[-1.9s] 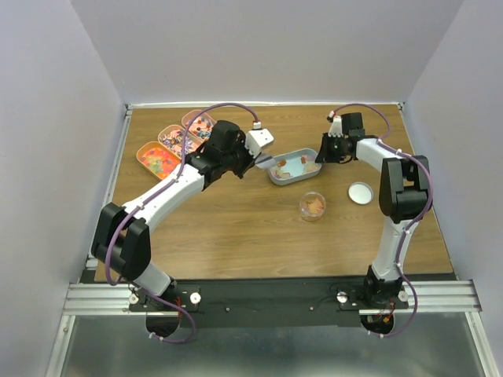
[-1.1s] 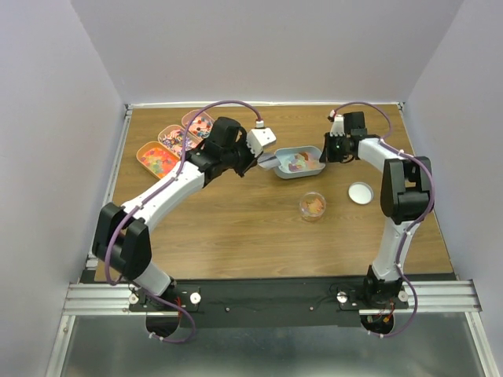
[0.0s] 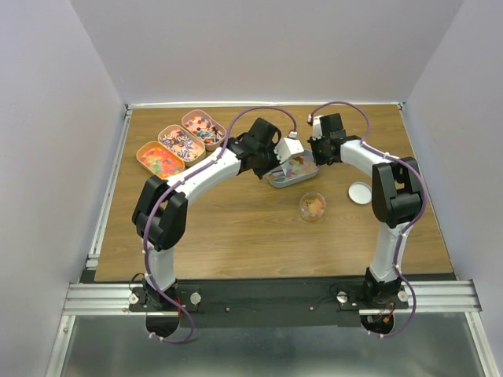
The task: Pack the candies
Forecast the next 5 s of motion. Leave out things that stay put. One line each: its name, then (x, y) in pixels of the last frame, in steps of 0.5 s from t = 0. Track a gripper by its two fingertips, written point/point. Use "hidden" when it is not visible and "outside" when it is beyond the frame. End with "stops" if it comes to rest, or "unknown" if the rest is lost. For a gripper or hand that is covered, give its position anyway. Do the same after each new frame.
metal scoop: (277, 171) (275, 169) (274, 167) (276, 167) (279, 167) (278, 167) (276, 166) (277, 167) (280, 167) (284, 167) (287, 167)

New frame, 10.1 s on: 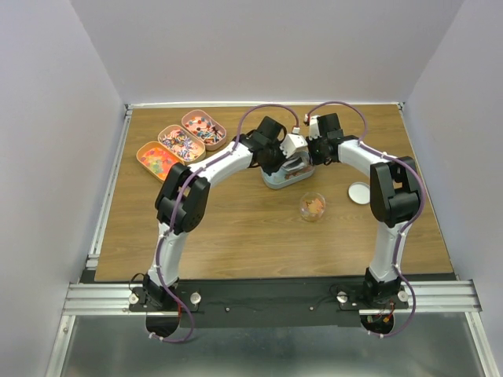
metal scoop: (290, 164) (278, 165) (271, 166) (271, 167) (271, 168) (272, 169) stops
robot's left gripper: (277, 169)/(277, 170) (266, 165)/(267, 166) (256, 166)/(257, 167) (259, 170)/(259, 171) (257, 171)/(258, 172) (257, 171)/(258, 172) (261, 171)/(261, 172) (261, 171)/(262, 172) (257, 169)/(258, 171) (258, 172)/(258, 173) (261, 172)/(262, 173)

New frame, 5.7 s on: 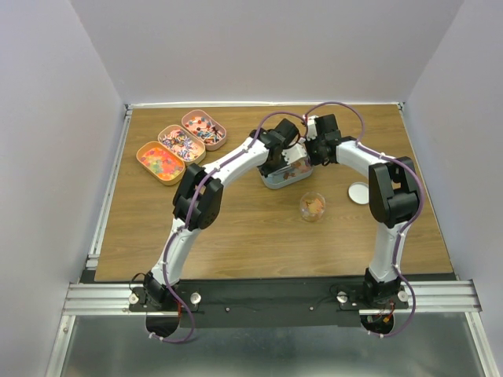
robot's right gripper: (308, 161)/(308, 161) (308, 161)/(308, 161) (308, 160)/(308, 160) (306, 160)/(306, 160) (305, 160)/(305, 160) (304, 160)/(304, 160) (305, 160)/(305, 160) (304, 160)/(304, 160) (302, 160)/(307, 158) (303, 153)/(309, 151) (301, 148)/(308, 145)

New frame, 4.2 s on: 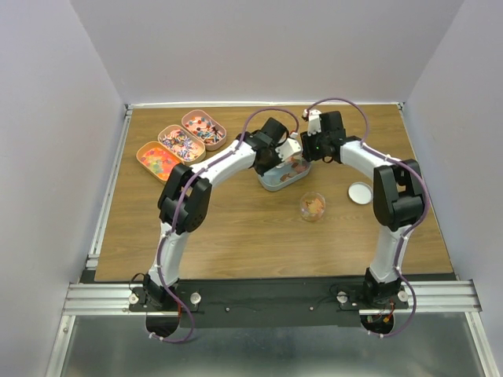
metal scoop: (285, 160) (284, 162) (282, 164) (281, 165) (279, 166) (279, 176) (288, 191) (293, 198) (296, 201) (299, 205) (303, 206)
robot's left gripper: (262, 169)/(263, 170) (263, 176)/(264, 177) (263, 175)/(263, 176) (261, 176)/(261, 177) (258, 176)/(259, 177) (258, 184)/(258, 185) (264, 199)/(264, 201) (266, 207)/(267, 208) (267, 210)/(268, 211) stops
robot's right gripper: (302, 156)/(308, 153) (303, 153)/(309, 151) (301, 146)/(307, 144) (308, 147)/(314, 145) (312, 151)/(319, 150) (319, 151)/(327, 150) (320, 159)/(327, 158) (320, 166)/(328, 165) stops

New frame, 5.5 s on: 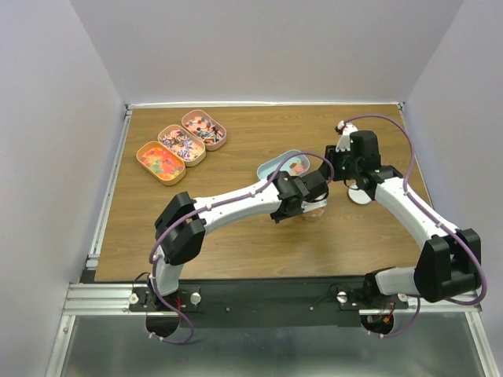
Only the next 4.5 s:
metal scoop: (307, 207) (307, 207) hidden hidden hidden (297, 201) (297, 200) (297, 200) (296, 198) (297, 196)
robot's left gripper: (271, 211)/(272, 212) (271, 210)/(271, 211) (272, 209)/(272, 210) (273, 208)/(273, 209) (273, 208)/(273, 209) (273, 208)/(273, 209) (273, 206)/(273, 208) (274, 205)/(274, 207) (273, 203)/(273, 204) (273, 201)/(273, 202)

